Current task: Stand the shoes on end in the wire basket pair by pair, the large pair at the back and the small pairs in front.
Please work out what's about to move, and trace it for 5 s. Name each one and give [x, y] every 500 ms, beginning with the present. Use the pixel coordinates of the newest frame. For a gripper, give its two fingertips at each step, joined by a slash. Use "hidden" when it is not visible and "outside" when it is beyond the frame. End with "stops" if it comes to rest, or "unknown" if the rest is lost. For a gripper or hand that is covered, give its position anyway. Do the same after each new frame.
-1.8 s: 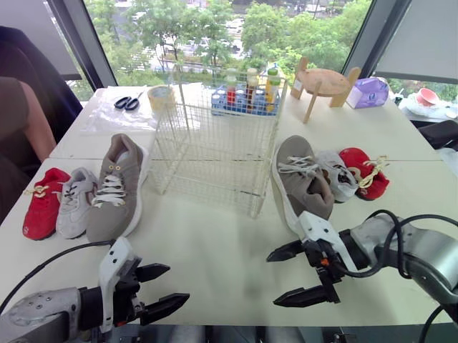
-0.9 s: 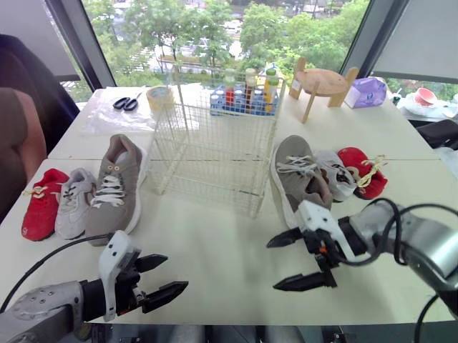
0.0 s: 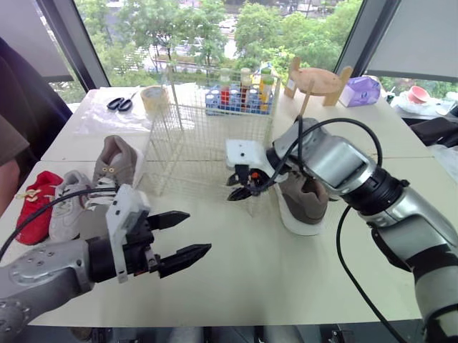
white wire basket: [215, 141] [205, 136] [202, 139] stops
large grey sneaker: [296, 185] [296, 185] [296, 185] [296, 185] [295, 185] [292, 187] [328, 98] [306, 26] [250, 39] [210, 36] [172, 7]
left gripper: [190, 214]/[212, 245] [194, 212]/[216, 240] [195, 214]/[217, 242] [214, 221]/[234, 249] [228, 226]/[247, 254] [221, 226]/[238, 253] [202, 186]/[215, 203] [149, 71]/[148, 68] [129, 24]/[133, 6] [126, 21]/[132, 6] [112, 4]/[109, 1]
right gripper: [226, 184]/[228, 199] [235, 179]/[235, 184] [227, 186]/[226, 197] [281, 173]/[262, 183] [322, 167]/[292, 175] [313, 185]/[298, 190] [354, 107]/[343, 113] [351, 20]/[342, 23] [306, 15]/[298, 27] [307, 28]/[298, 40] [335, 33]/[325, 31]

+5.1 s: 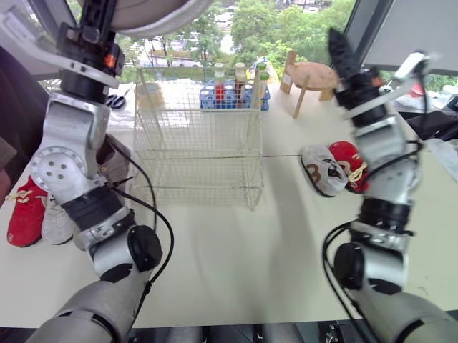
large grey sneaker: [165, 1] [223, 22] [246, 32] [246, 20] [250, 25] [236, 54] [240, 74] [237, 88] stops
large grey sneaker: [107, 192] [107, 192] [107, 192] [107, 192] [107, 192] [107, 192] [107, 192] [107, 192] [107, 192] [95, 168] [74, 126]
left gripper: [110, 0]/[104, 0] [153, 34]/[155, 28] [173, 48]/[178, 40] [170, 95]/[185, 90] [160, 153]/[189, 156] [166, 168]/[193, 167] [165, 169]/[194, 168] [165, 169]/[193, 168] [110, 140]/[125, 141] outside outside
right gripper: [341, 34]/[331, 29] [279, 17]/[278, 8] [253, 15]/[256, 3] [264, 9]/[262, 3] [259, 13]/[253, 19] [245, 59]/[231, 75] [250, 49]/[235, 74] [273, 40]/[258, 73] [279, 72]/[279, 114] [276, 96]/[281, 140] [270, 107]/[270, 149]

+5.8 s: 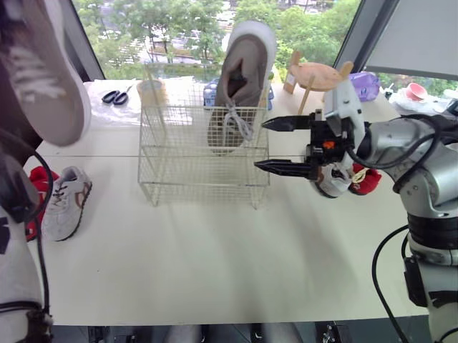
large grey sneaker: [241, 87] [247, 89] [248, 91] [248, 91] [248, 91] [247, 94] [246, 96] [244, 95] [240, 94] stops
large grey sneaker: [41, 61] [159, 4] [182, 32] [181, 67] [180, 88] [180, 90] [180, 92] [177, 92] [172, 91] stops
small white sneaker: [326, 172] [332, 174] [332, 174] [332, 174] [332, 174] [332, 174] [331, 175] [329, 173] [358, 105] [357, 15] [238, 36]
small white sneaker: [66, 206] [75, 200] [75, 200] [75, 200] [75, 200] [75, 200] [75, 200] [75, 200] [75, 200] [73, 202] [69, 206]
left gripper: outside outside [166, 16]/[178, 21] [166, 52]/[180, 56] [144, 96]/[168, 101] [168, 159]/[196, 167] [199, 184]/[224, 194] [197, 182]/[222, 193] [174, 127]/[188, 125] [158, 42]/[157, 17] [188, 30]/[188, 0]
right gripper: [261, 125]/[253, 164] [263, 114]/[253, 152] [267, 108]/[255, 144] [268, 108]/[256, 144] [298, 110]/[281, 135] [338, 142]/[312, 153] [342, 173]/[315, 179] [337, 179]/[314, 184] [351, 102]/[330, 105] [343, 17]/[324, 24] [261, 59]/[247, 84]

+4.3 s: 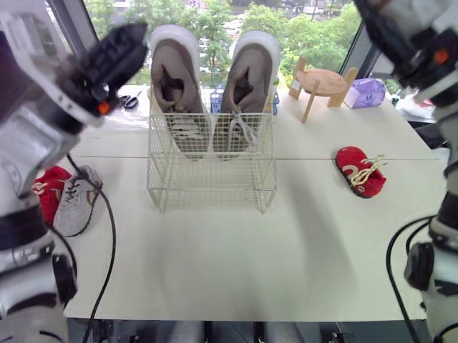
small white sneaker: [404, 7] [286, 28] [230, 48] [185, 7] [215, 16] [220, 31] [235, 57] [250, 84] [249, 130] [243, 141] [243, 141]
left gripper: [146, 46]/[145, 24] [176, 35]/[175, 7] [191, 32]/[199, 4] [131, 0]/[123, 0] [169, 0]/[171, 0] [180, 11]/[186, 0] [170, 72]/[186, 66] [160, 134]/[185, 132] [162, 150]/[193, 153] [149, 147]/[177, 151] [98, 152]/[111, 153]
right gripper: [376, 0]/[354, 0] [294, 42]/[278, 60] [257, 71]/[243, 94] [311, 43]/[299, 41] [263, 18]/[283, 0] [263, 23]/[268, 11] [268, 37]/[269, 38] [273, 51]/[269, 65] [258, 97]/[255, 115] [253, 100]/[250, 139] [278, 85]/[279, 129]

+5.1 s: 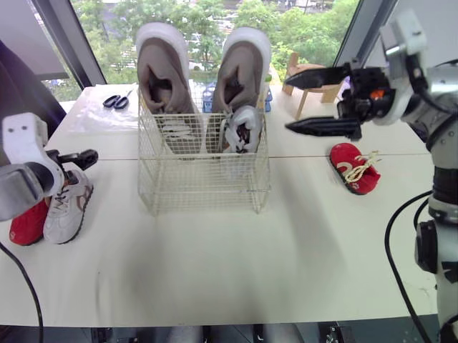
small white sneaker: [69, 206] [69, 206] [72, 199] [86, 149] [101, 70] [157, 99] [171, 132] [174, 139] [177, 140] [175, 141] [174, 142]
left gripper: [87, 153]/[97, 154] [83, 166]/[95, 169] [81, 168]/[95, 174] [80, 115]/[96, 118] [82, 32]/[96, 22] [147, 79]/[161, 70] [166, 121]/[182, 111] [170, 139]/[196, 144] [178, 186]/[199, 197] [220, 202]/[246, 223] [227, 207]/[253, 229]
right gripper: [283, 81]/[285, 126] [260, 118]/[262, 161] [243, 149]/[245, 190] [248, 149]/[250, 189] [259, 143]/[259, 178] [263, 139]/[261, 174] [267, 138]/[263, 173] [267, 142]/[263, 174] [329, 141]/[311, 156] [384, 158]/[355, 161] [372, 170]/[346, 174]

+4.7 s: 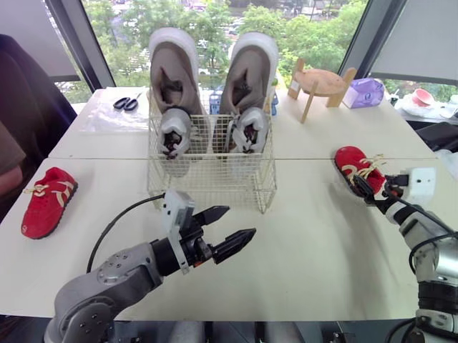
small red sneaker: [360, 172] [356, 170] [353, 168] [350, 166] [353, 151] hidden [258, 6] [253, 8] [242, 19] [226, 27] [199, 12]
left gripper: [230, 207]/[256, 229] [225, 207]/[251, 229] [217, 206]/[244, 227] [215, 205]/[242, 225] [191, 179]/[220, 195] [131, 69]/[136, 70] [132, 9]/[115, 0] [158, 13]/[141, 0] [165, 24]/[155, 0] [164, 31]/[161, 0] [143, 17]/[137, 0]
right gripper: [381, 174]/[354, 175] [365, 167]/[341, 174] [362, 168]/[340, 174] [361, 169]/[341, 174] [365, 154]/[347, 158] [389, 57]/[365, 59] [329, 0]/[311, 8] [274, 0]/[262, 15] [264, 9]/[252, 28] [262, 18]/[249, 41] [291, 7]/[276, 27]

